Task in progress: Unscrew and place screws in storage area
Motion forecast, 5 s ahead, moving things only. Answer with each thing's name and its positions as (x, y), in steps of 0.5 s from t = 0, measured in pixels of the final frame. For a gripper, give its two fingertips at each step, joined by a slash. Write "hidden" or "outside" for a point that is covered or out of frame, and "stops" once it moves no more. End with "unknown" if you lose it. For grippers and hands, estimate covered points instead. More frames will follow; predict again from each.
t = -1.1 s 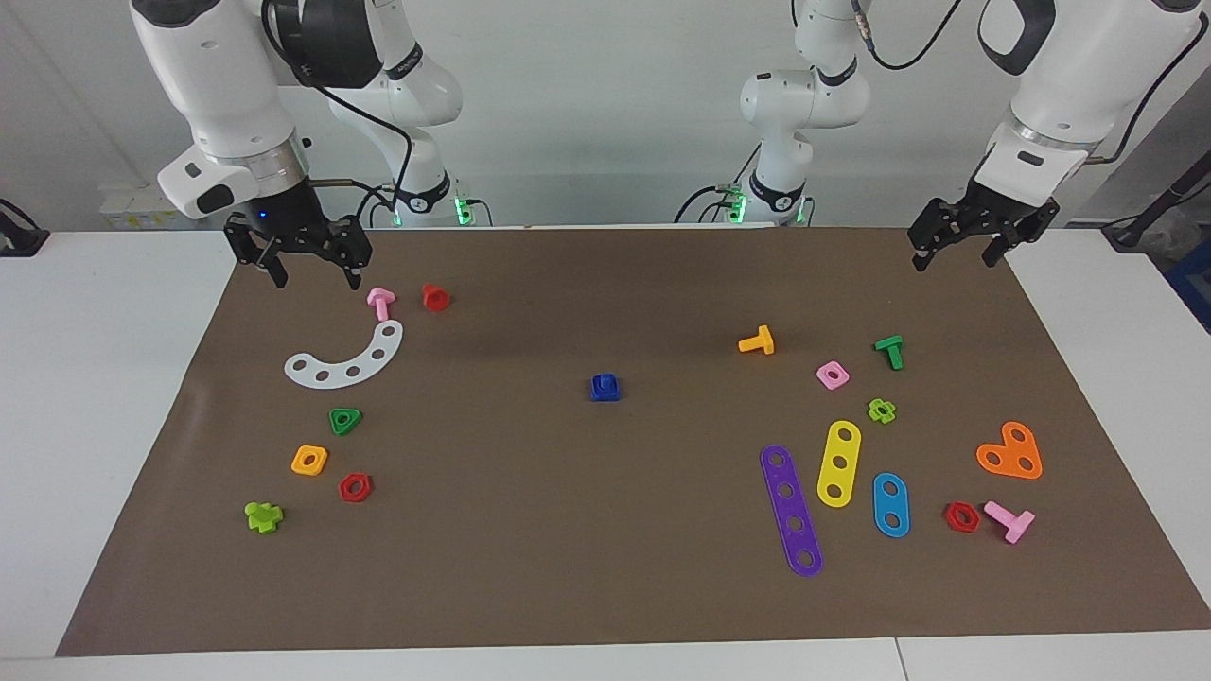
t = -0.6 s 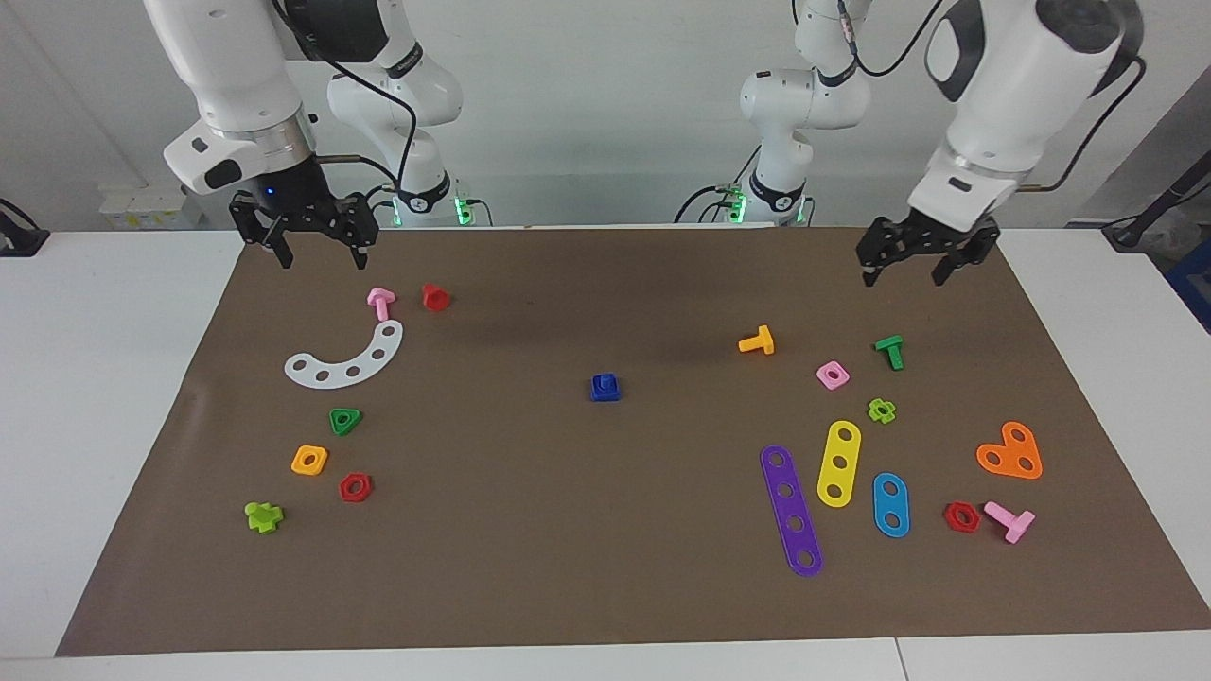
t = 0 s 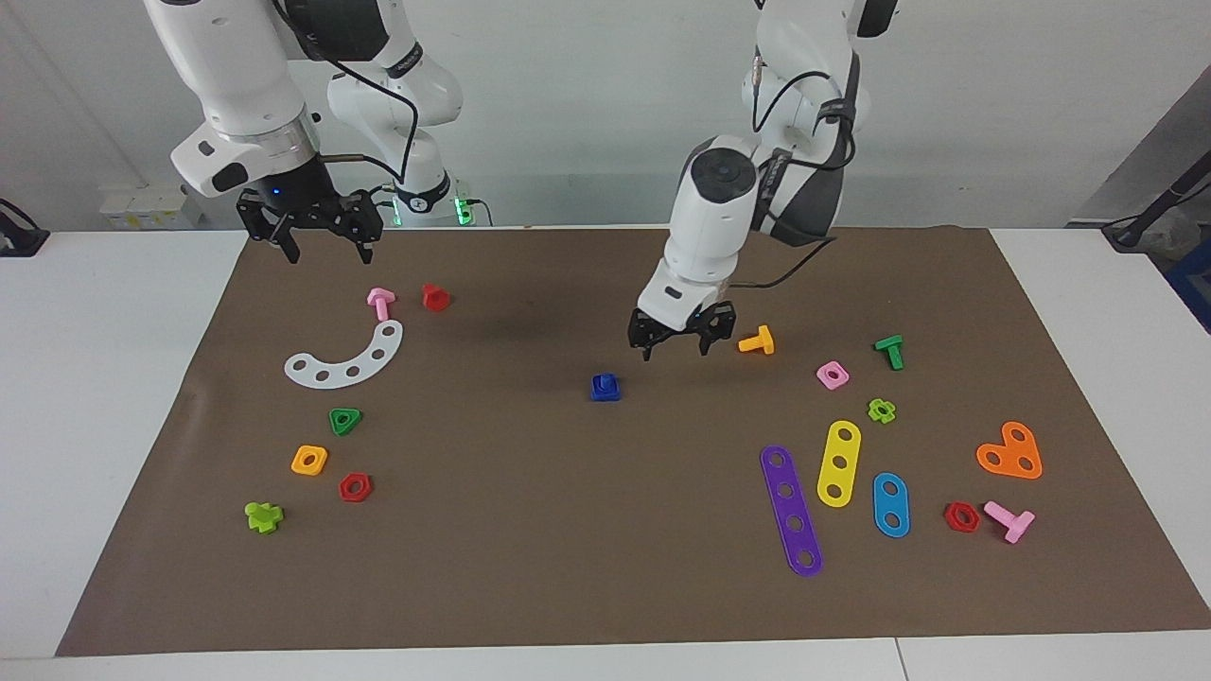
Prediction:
blue square nut: (605, 384) (605, 384) (607, 383) (616, 380) (668, 394) (742, 405) (761, 393) stops
robot's left gripper: (648, 357)/(700, 352) (593, 391)/(641, 388) (586, 390)/(623, 388) (594, 391)/(618, 390) (650, 394)/(676, 389) (752, 411)/(777, 408) (754, 392)/(789, 392) (802, 378)/(854, 374) (886, 279)/(938, 272) (921, 233)/(979, 226) (942, 245)/(1004, 238)
robot's right gripper: (297, 258)/(365, 259) (302, 258)/(369, 258) (302, 257)/(369, 258) (302, 257)/(369, 257) (305, 259)/(373, 258) (359, 284)/(423, 282) (441, 328)/(500, 326) (535, 375)/(588, 375) (577, 396)/(625, 397) (586, 396)/(624, 397) (588, 395)/(620, 398)

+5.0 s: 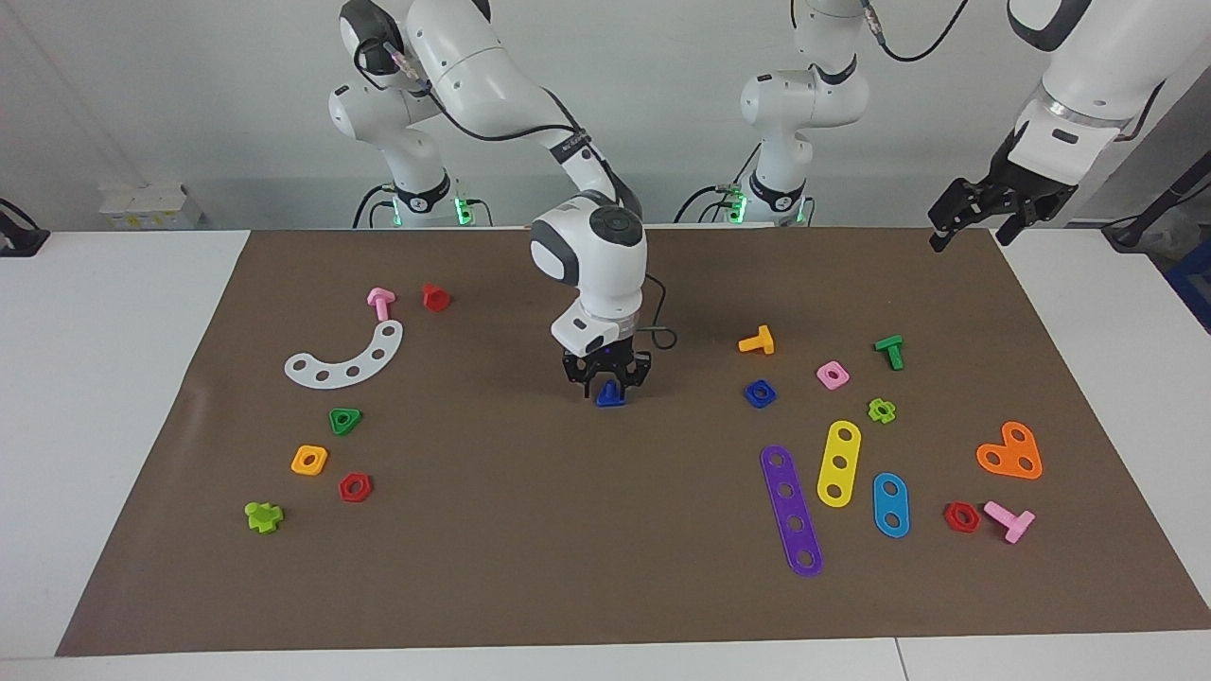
blue triangular-head screw: (609, 393) (596, 394) (514, 399) (454, 407) (417, 413) stops
robot's left gripper: (941, 245)/(1003, 238) (952, 247)/(1014, 240) (975, 243)/(1037, 238) (952, 249)/(1015, 246) (936, 250)/(998, 247) stops
robot's right gripper: (587, 395)/(621, 397) (595, 395)/(606, 396) (505, 402)/(516, 401) (435, 409)/(446, 406) (411, 416)/(423, 412) (382, 413)/(435, 399) (345, 353)/(408, 345) (290, 292)/(362, 292) (296, 261)/(365, 266) stops

